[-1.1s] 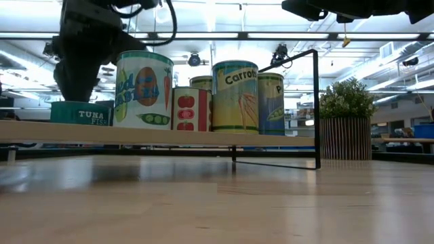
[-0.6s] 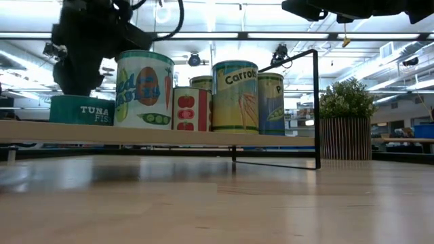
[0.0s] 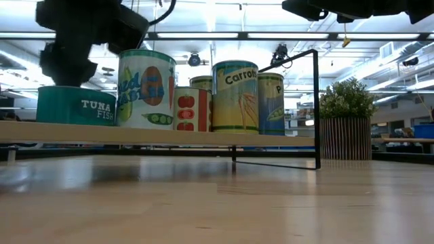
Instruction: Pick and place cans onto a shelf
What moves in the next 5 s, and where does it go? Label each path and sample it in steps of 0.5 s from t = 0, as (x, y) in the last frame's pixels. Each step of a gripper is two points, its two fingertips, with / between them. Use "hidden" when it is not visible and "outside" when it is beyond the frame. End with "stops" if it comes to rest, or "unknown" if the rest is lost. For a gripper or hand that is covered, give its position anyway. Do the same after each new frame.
green tuna fish can: (77, 106) (77, 106) (77, 106) (77, 106) (77, 106) (77, 106) (77, 106) (77, 106) (69, 106) stops
robot's left gripper: (67, 103)/(75, 69) (121, 70)/(128, 41) (138, 66)/(143, 45) (144, 44)/(147, 27) (156, 51)/(157, 36) (137, 38)/(131, 29) (122, 37)/(112, 26) (112, 43)/(100, 31) (105, 33)/(94, 24) stops
robot's right gripper: outside/(281, 4) outside outside outside outside outside outside stops

